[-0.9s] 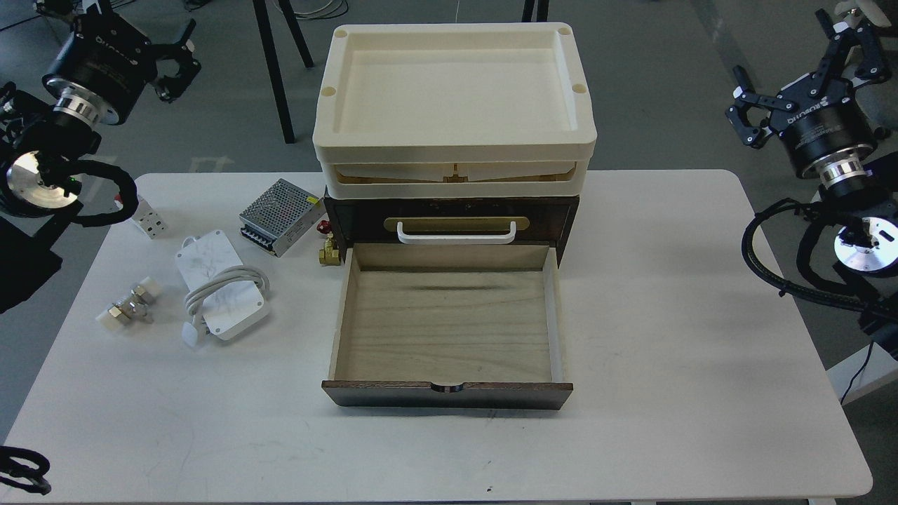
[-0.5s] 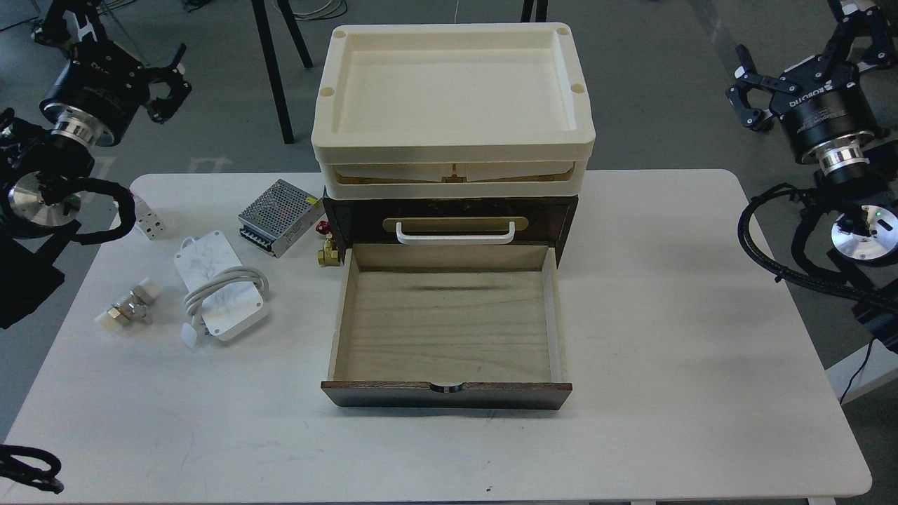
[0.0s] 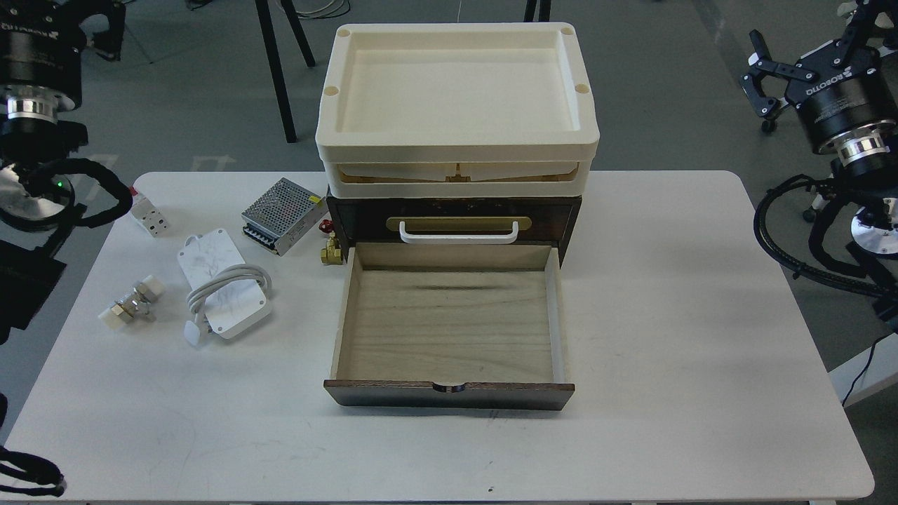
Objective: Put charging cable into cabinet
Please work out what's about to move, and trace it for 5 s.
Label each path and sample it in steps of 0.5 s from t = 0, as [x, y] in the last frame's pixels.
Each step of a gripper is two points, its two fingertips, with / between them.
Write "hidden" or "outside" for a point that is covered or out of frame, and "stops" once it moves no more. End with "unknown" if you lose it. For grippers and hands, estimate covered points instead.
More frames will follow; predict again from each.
white power strip with coiled cable: [224, 286] [224, 286] [224, 286] [223, 285] [220, 281] [227, 267] [385, 287] [416, 291] [436, 318] [459, 333] [452, 334]
robot's left gripper: outside [292, 141]/[276, 162] [222, 287]/[180, 263] [230, 285]/[205, 273] [216, 275]/[216, 275] [204, 248]/[204, 248] [386, 265]/[386, 265] [407, 270]/[407, 270] [417, 283]/[400, 275] [422, 250]/[396, 248] [203, 142]/[200, 181]
robot's right gripper: outside/[761, 33] outside/[767, 39] outside/[769, 42] outside/[769, 51] [852, 8]/[768, 58] [853, 13]/[770, 62] [859, 34]/[780, 81] [866, 37]/[786, 84] [866, 39]/[786, 85] [863, 50]/[785, 95] [878, 18]/[792, 65]

